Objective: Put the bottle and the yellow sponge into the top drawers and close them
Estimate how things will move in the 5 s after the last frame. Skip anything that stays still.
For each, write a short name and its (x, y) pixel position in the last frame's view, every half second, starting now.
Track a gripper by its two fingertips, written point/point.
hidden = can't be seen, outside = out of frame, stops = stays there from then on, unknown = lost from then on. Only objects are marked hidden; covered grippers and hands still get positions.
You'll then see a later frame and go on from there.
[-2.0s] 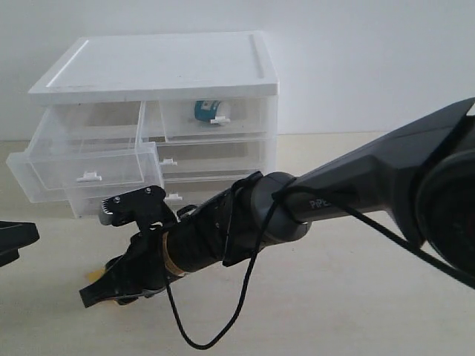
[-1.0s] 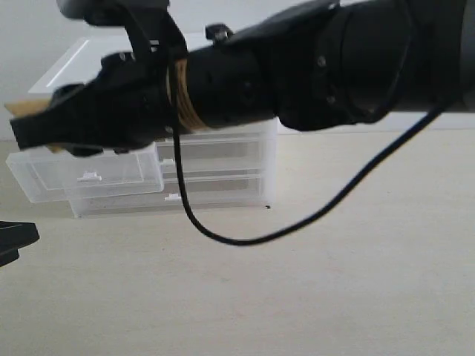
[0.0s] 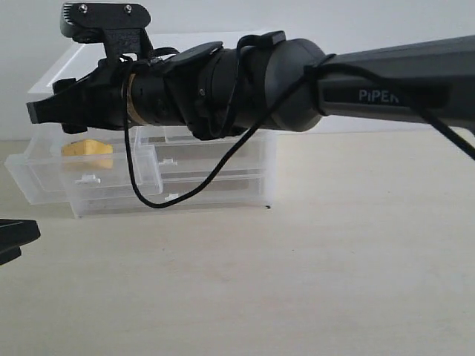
yellow sponge: (88, 154) (88, 157) (88, 157) (89, 138) (91, 118) (99, 113) (97, 114) (97, 114) (111, 119) stops
small clear plastic drawer: (88, 157) (88, 157) (88, 157) (92, 138) (95, 119) (106, 112) (105, 113) (105, 113) (119, 117) stops
white plastic drawer cabinet: (161, 122) (161, 122) (161, 122) (159, 120) (157, 119) (157, 119) (157, 119) (157, 119) (171, 121) stops
robot's left gripper: (19, 251)/(40, 230) (24, 235)/(41, 214) (29, 178)/(30, 176) (65, 138)/(66, 137) (60, 113)/(61, 111) (98, 105)/(99, 103) (92, 91)/(93, 90) (9, 117)/(11, 116) (57, 103)/(59, 102) (66, 106)/(67, 105) (70, 96)/(72, 94)
robot's right gripper: (53, 109)/(98, 101) (54, 46)/(85, 45) (154, 155)/(154, 155) (146, 166)/(146, 166) (159, 193)/(159, 193) (160, 192)/(160, 192) (173, 202)/(173, 202) (232, 159)/(232, 159) (244, 141)/(244, 141) (282, 108)/(282, 108) (283, 113)/(284, 113)

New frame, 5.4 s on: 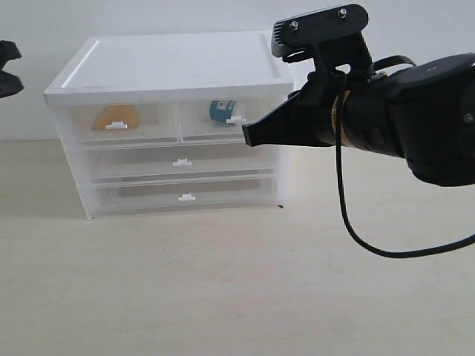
robot's left gripper: (21, 86)/(23, 84) outside (14, 68)/(15, 66) (14, 68)/(15, 66) outside outside outside outside outside outside outside
robot's right gripper: (283, 113)/(283, 113) (330, 94)/(330, 94) (361, 119)/(361, 119) stops

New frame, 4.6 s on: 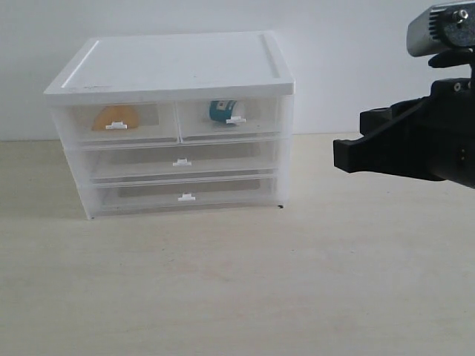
robot's right gripper: (360, 119)/(361, 119) (360, 119)/(361, 119) (449, 92)/(450, 92) outside outside outside outside outside outside outside outside

